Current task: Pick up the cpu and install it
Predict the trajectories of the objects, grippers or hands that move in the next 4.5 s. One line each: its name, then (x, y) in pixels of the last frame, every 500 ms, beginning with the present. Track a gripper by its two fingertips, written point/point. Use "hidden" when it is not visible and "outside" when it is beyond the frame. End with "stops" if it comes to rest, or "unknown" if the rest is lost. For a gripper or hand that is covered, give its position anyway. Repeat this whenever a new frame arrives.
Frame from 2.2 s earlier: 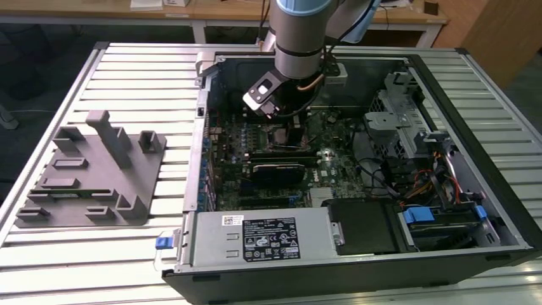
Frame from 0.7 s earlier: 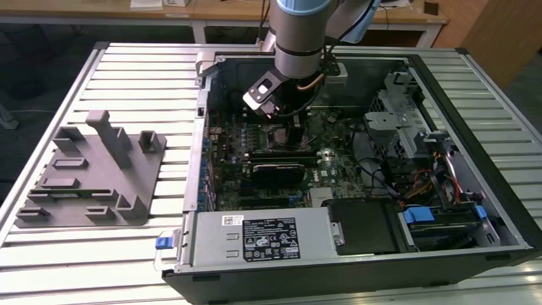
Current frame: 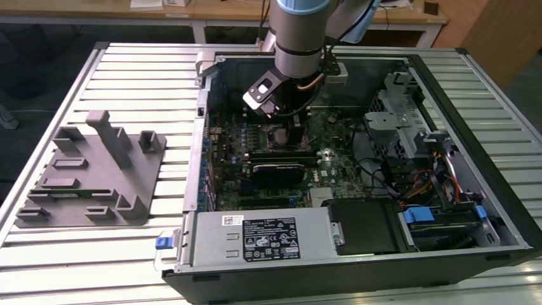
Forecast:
gripper: (290, 147)/(287, 127) (290, 146)/(287, 126) (290, 145)/(288, 126) (290, 145)/(288, 126) (290, 143)/(288, 130) (289, 140)/(288, 133) (289, 137)/(289, 136) stops

